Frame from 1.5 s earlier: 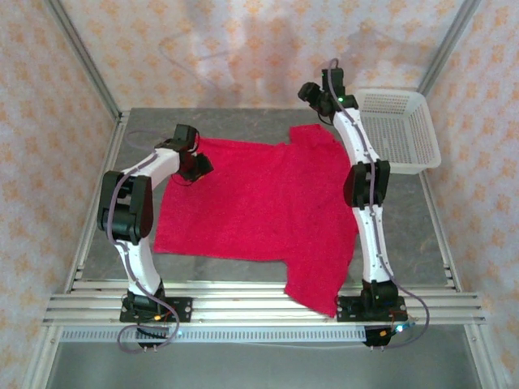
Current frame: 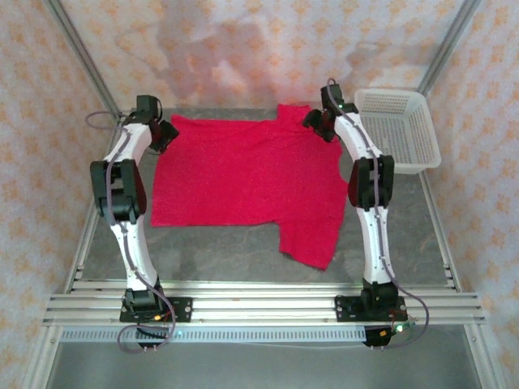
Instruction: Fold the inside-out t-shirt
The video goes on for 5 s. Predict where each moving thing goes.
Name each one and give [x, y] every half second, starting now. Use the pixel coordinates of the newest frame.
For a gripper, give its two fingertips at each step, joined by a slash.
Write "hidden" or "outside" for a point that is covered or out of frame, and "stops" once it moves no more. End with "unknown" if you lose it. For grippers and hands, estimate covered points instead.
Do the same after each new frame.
red t-shirt: [255, 177] [255, 177] [255, 177] [255, 177] [255, 177] [252, 181] [247, 183] [243, 172] stops
robot's left gripper: [167, 143]/[174, 136] [154, 203]/[160, 196] [153, 223]/[161, 214] [158, 220]/[158, 219] [155, 218]/[155, 218] [140, 213]/[141, 213] [145, 217]/[146, 216] [146, 187]/[147, 186] [149, 182]/[150, 182] [155, 175]/[170, 166] [174, 198]/[188, 189]
robot's right gripper: [306, 126]/[320, 135] [318, 179]/[333, 186] [333, 220]/[351, 228] [322, 247]/[337, 254] [320, 254]/[324, 257] [330, 239]/[330, 239] [332, 226]/[333, 227] [325, 171]/[326, 171] [314, 157]/[315, 157] [305, 152]/[314, 156] [291, 189]/[301, 194]

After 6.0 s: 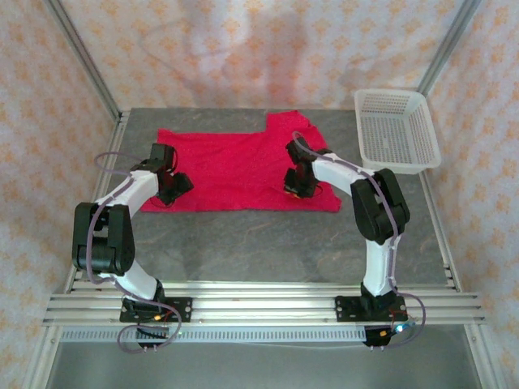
robot's left gripper: [175, 197]/[188, 188] [175, 196]/[187, 188] [175, 198]/[187, 190] [177, 197]/[189, 189] [177, 197]/[190, 189] [178, 199]/[190, 191] [179, 198]/[191, 191] [179, 198]/[191, 191] [177, 198]/[188, 191] [162, 201]/[170, 191] [153, 203]/[163, 193]
robot's right gripper: [289, 192]/[294, 194] [291, 177]/[292, 177] [270, 135]/[275, 136] [283, 176]/[297, 179] [285, 175]/[299, 176] [278, 164]/[291, 165] [288, 164]/[288, 164] [273, 140]/[277, 140] [281, 160]/[297, 157] [310, 190]/[326, 195] [325, 197]/[342, 202]

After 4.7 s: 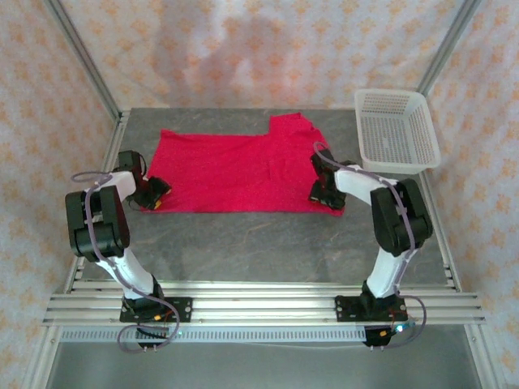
red t-shirt: [245, 170] [245, 173] [251, 185] [257, 196] [261, 203] [261, 203] [261, 203] [260, 205] [258, 209] [256, 215] [255, 216]
robot's left gripper: [159, 202]/[167, 192] [170, 180]/[183, 172] [186, 198]/[198, 190] [175, 222]/[188, 213] [171, 160]/[184, 151] [175, 158]/[188, 151] [182, 158]/[186, 156] [177, 154]/[180, 153] [165, 180]/[168, 178] [164, 207]/[171, 202] [176, 199]/[186, 194]
robot's right gripper: [317, 200]/[334, 205] [307, 175]/[324, 181] [296, 188]/[311, 194] [311, 219]/[328, 225] [315, 151]/[333, 157] [318, 141]/[334, 146] [319, 147]/[320, 148] [320, 137]/[321, 137] [326, 173]/[327, 173] [326, 210]/[335, 213] [318, 196]/[331, 200]

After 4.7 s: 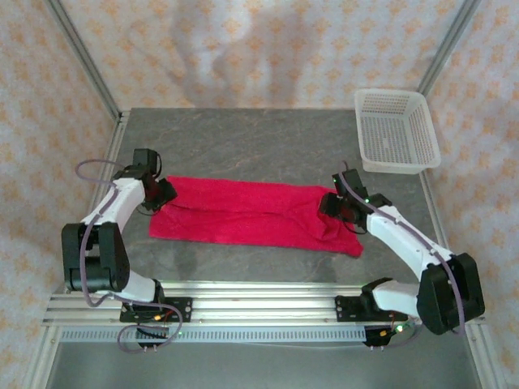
robot's left gripper: [163, 203]/[171, 197] [177, 199]/[186, 194] [178, 200]/[187, 194] [178, 201]/[187, 195] [186, 197]/[195, 192] [196, 199]/[206, 194] [196, 199]/[206, 194] [196, 199]/[206, 194] [196, 199]/[206, 194] [196, 195]/[205, 189] [180, 196]/[187, 190]
robot's right gripper: [326, 205]/[339, 209] [315, 201]/[327, 204] [315, 208]/[316, 208] [315, 241]/[316, 241] [314, 225]/[326, 229] [288, 220]/[300, 220] [293, 225]/[303, 223] [286, 224]/[287, 224] [275, 233]/[287, 229] [294, 225]/[299, 227] [300, 225]/[311, 227]

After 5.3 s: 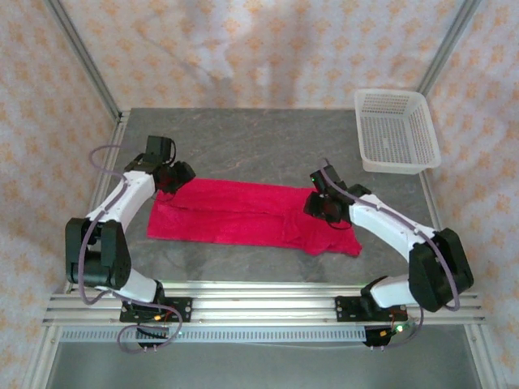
red t-shirt: [254, 216] [251, 216] [249, 216] [250, 214] [257, 212] [260, 210] [249, 210] [234, 210] [223, 210] [229, 207] [246, 206]
robot's left gripper: [180, 183]/[190, 176] [171, 210]/[179, 202] [163, 189]/[173, 178] [164, 192]/[174, 182] [181, 195]/[191, 186] [179, 183]/[188, 174] [166, 185]/[173, 175] [163, 185]/[170, 175] [162, 193]/[169, 182] [186, 204]/[194, 195] [196, 191]/[205, 184]
robot's right gripper: [310, 208]/[321, 212] [334, 227]/[343, 232] [330, 220]/[351, 229] [327, 220]/[335, 222] [343, 210]/[344, 210] [340, 191]/[341, 191] [268, 182]/[269, 182] [220, 186]/[222, 186] [215, 196]/[227, 195] [265, 214]/[265, 214] [292, 209]/[293, 209]

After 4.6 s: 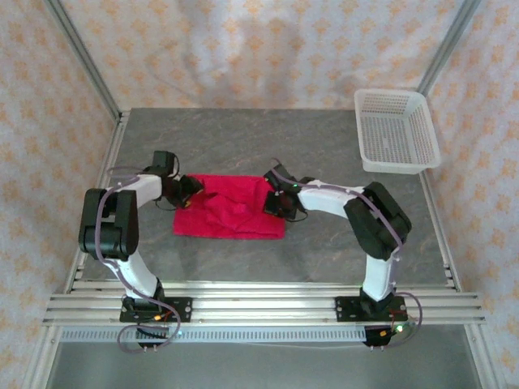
red t-shirt: [230, 207] [250, 206] [250, 206] [250, 206] [249, 208] [248, 208] [246, 208] [244, 208] stops
robot's left gripper: [193, 200]/[201, 191] [204, 185]/[212, 180] [232, 198]/[242, 195] [234, 200]/[235, 200] [215, 230]/[217, 230] [208, 201]/[221, 196] [216, 194]/[223, 191] [210, 176]/[211, 176] [195, 180]/[207, 173] [204, 226]/[214, 221] [207, 212]/[208, 212]
robot's right gripper: [272, 212]/[273, 212] [291, 205]/[293, 206] [290, 198]/[294, 199] [289, 208]/[294, 210] [286, 204]/[291, 206] [286, 203]/[291, 205] [283, 205]/[289, 207] [282, 217]/[288, 218] [282, 218]/[287, 219] [276, 208]/[283, 211] [276, 215]/[287, 218]

